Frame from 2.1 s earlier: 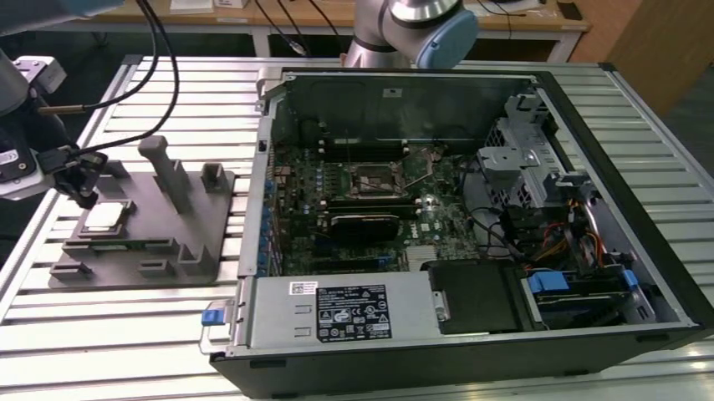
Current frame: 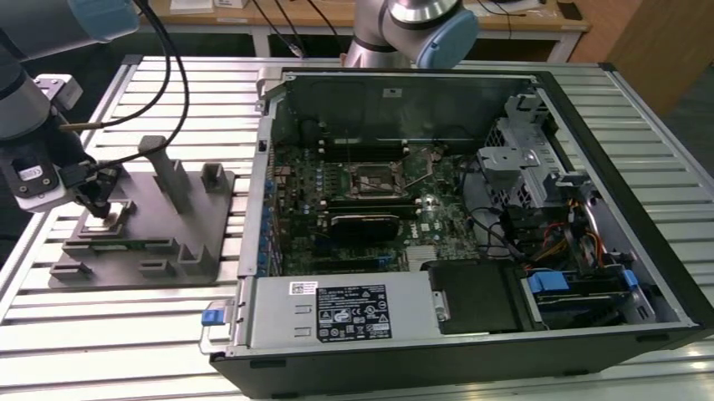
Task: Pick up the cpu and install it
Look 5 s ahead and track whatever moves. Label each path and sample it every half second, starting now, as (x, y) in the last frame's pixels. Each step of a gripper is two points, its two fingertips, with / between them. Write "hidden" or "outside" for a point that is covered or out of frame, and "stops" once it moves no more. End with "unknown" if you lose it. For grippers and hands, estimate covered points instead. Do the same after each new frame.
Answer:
gripper: (112, 219)/(112, 219) (112, 219)/(112, 219) (117, 220)/(108, 220) (122, 219)/(101, 219) (129, 218)/(92, 218) (131, 218)/(90, 218) (132, 219)/(91, 220) stops

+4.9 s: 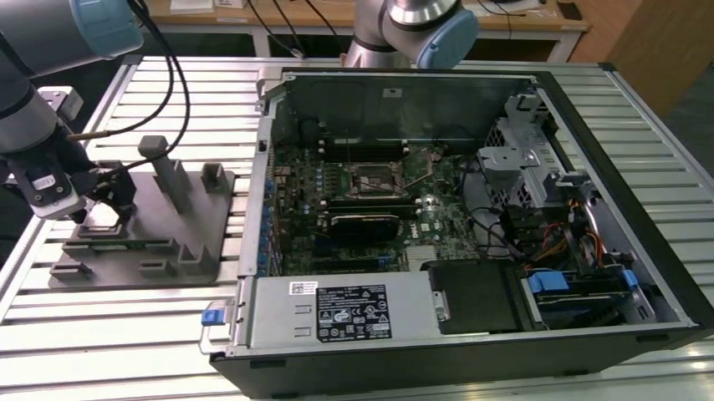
silver square CPU: (105, 216) (105, 216) (105, 216) (105, 216) (104, 216) (104, 216) (102, 215) (99, 212) (96, 209) (92, 205) (89, 201)
gripper: (134, 223)/(93, 225) (134, 223)/(93, 225) (132, 223)/(96, 225) (131, 223)/(96, 225) (131, 223)/(96, 225) (129, 223)/(99, 225) (129, 223)/(98, 225) (127, 221)/(96, 222) (124, 218)/(93, 219) (122, 215)/(90, 216) (119, 211)/(87, 213)

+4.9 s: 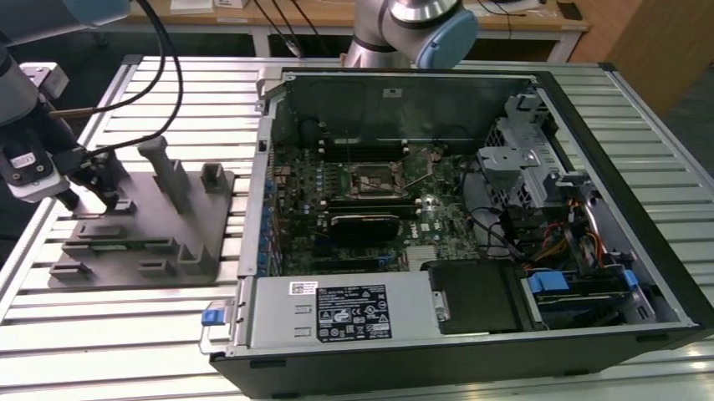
silver square CPU: (89, 202) (86, 198) (82, 194) (77, 188) (72, 183) (67, 177) (60, 170) (54, 162) (48, 155) (41, 148) (33, 137)
gripper: (120, 212)/(88, 213) (117, 208)/(84, 210) (114, 204)/(81, 206) (110, 199)/(76, 201) (105, 194)/(71, 196) (100, 188)/(66, 190) (95, 181)/(60, 183) (91, 176)/(55, 177) (87, 170)/(50, 171) (80, 160)/(41, 162) (74, 153)/(35, 155)

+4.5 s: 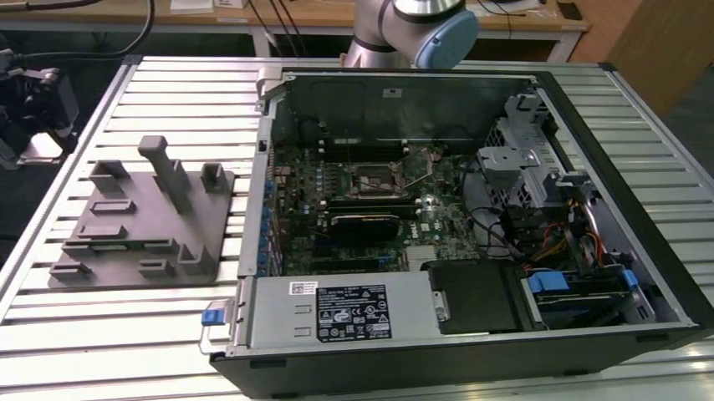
silver square CPU: (41, 148) (33, 137) (25, 127) (19, 118) (17, 115) (22, 115) (31, 115) (48, 115) (68, 115) (89, 115) (110, 114)
gripper: (80, 160)/(41, 162) (74, 153)/(35, 155) (64, 139)/(23, 140) (58, 131)/(17, 133) (57, 130)/(15, 131) (60, 129)/(18, 131) (71, 129)/(30, 131) (86, 129)/(45, 131) (104, 129)/(63, 130) (123, 128)/(83, 130) (142, 128)/(102, 130)

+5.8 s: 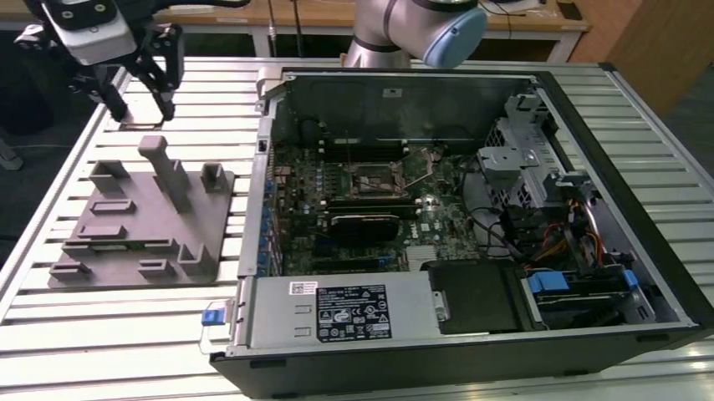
silver square CPU: (143, 114) (163, 114) (184, 114) (205, 114) (227, 113) (250, 113) (272, 113) (295, 113) (317, 113) (336, 113) (353, 113)
gripper: (173, 128)/(133, 129) (193, 127)/(154, 129) (213, 127)/(174, 129) (232, 127)/(193, 128) (251, 127)/(212, 128) (269, 126)/(231, 128) (296, 126)/(259, 127) (318, 125)/(281, 127) (337, 125)/(300, 127) (356, 125)/(319, 126) (373, 125)/(337, 126)

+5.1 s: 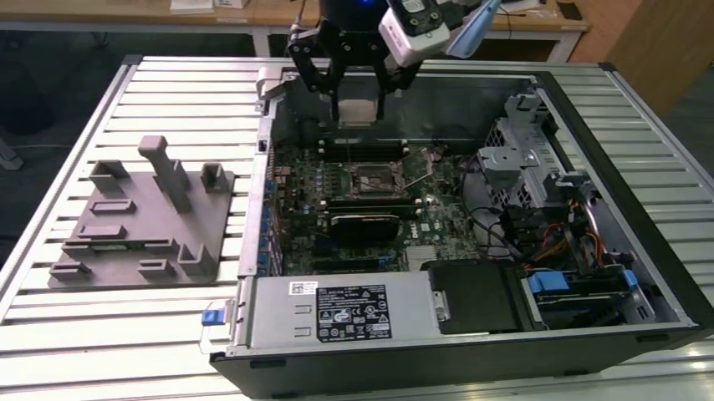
silver square CPU: (357, 113) (363, 117) (368, 121) (371, 127) (371, 133) (372, 139) (373, 144) (375, 147) stops
gripper: (375, 125)/(339, 126) (382, 128)/(346, 130) (386, 134)/(351, 135) (388, 139)/(354, 140) (389, 144)/(355, 145) (389, 149)/(355, 150) (389, 153)/(356, 155) (391, 157)/(358, 158) stops

